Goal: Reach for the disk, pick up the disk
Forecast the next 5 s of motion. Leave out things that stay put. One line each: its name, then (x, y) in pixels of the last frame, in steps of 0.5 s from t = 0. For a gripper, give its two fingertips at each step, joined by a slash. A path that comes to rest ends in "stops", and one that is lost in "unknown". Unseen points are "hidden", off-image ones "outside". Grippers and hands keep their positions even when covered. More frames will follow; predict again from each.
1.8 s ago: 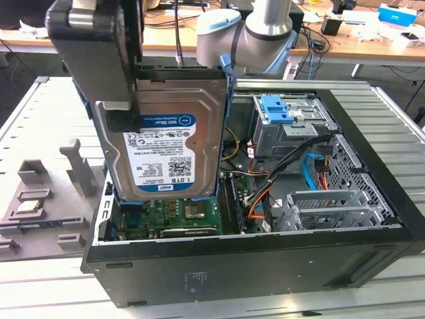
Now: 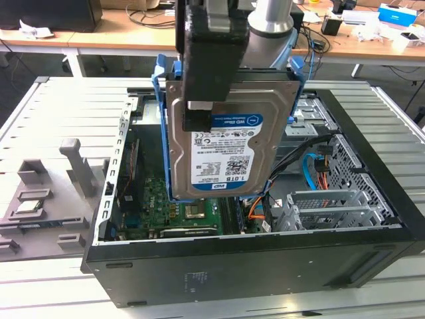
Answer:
hard disk in blue caddy: (226, 132) (241, 132) (256, 132) (271, 131) (286, 131) (300, 131) (310, 131) (319, 131) (326, 131) (334, 132) (341, 133)
black two-finger gripper: (197, 130)/(198, 118) (215, 129)/(214, 118) (232, 129)/(230, 118) (249, 129)/(247, 118) (266, 129)/(263, 118) (281, 129)/(277, 118) (293, 129)/(288, 118) (302, 130)/(297, 118) (311, 131)/(305, 119) (320, 131)/(313, 120) (327, 133)/(320, 121)

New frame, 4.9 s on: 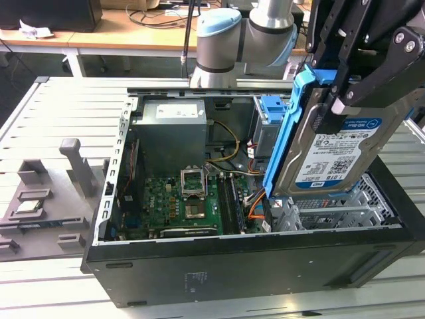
hard disk in blue caddy: (340, 132) (343, 134) (347, 135) (350, 137) (353, 138) (360, 138) (372, 135) (378, 135) (382, 135) (384, 135) (387, 136)
black two-finger gripper: (327, 132)/(319, 121) (330, 134)/(323, 123) (334, 136)/(326, 124) (338, 137)/(330, 126) (341, 139)/(333, 128) (349, 138)/(340, 127) (362, 135)/(353, 124) (368, 134)/(359, 124) (373, 134)/(364, 124) (376, 134)/(366, 124) (377, 135)/(368, 125)

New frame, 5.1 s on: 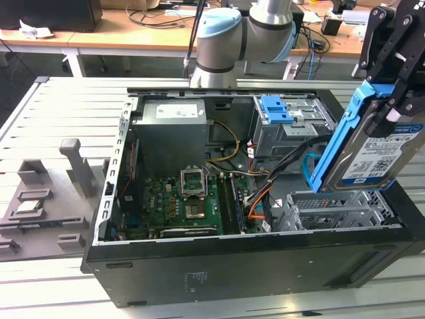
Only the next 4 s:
hard disk in blue caddy: (387, 136) (388, 137) (388, 138) (384, 140) (378, 143) (374, 146) (373, 150) (369, 152) (365, 155)
black two-finger gripper: (378, 136)/(369, 125) (379, 136)/(369, 126) (378, 138)/(369, 127) (375, 140)/(365, 130) (367, 143)/(359, 132) (364, 146)/(355, 135) (362, 150)/(353, 140) (358, 153)/(349, 142) (353, 155)/(345, 145)

